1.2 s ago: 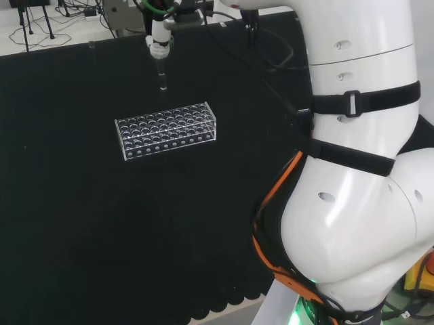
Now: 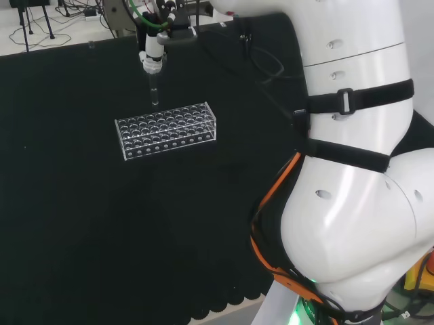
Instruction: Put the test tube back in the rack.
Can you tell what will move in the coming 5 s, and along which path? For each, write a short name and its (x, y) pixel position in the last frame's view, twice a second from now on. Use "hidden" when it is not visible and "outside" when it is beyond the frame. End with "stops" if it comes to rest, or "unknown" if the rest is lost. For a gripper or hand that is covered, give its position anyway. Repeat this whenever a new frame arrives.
clear test tube: (153, 85) (151, 90) (153, 92) (155, 95) (155, 96) (155, 98) (156, 98) (157, 96) (156, 96) (155, 97) (155, 99)
robot's hand: (158, 64) (155, 70) (157, 72) (159, 74) (159, 76) (158, 80) (158, 79) (159, 75) (159, 76) (158, 77) (158, 80)

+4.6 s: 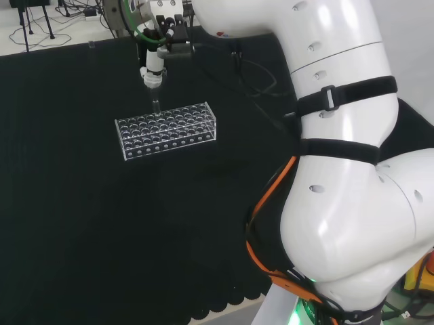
clear test tube: (155, 97) (155, 100) (157, 104) (157, 106) (159, 108) (159, 110) (160, 112) (160, 116) (161, 119) stops
robot's hand: (158, 79) (158, 80) (159, 84) (160, 86) (162, 88) (163, 91) (164, 93) (164, 99) (164, 100) (162, 104) (153, 92)

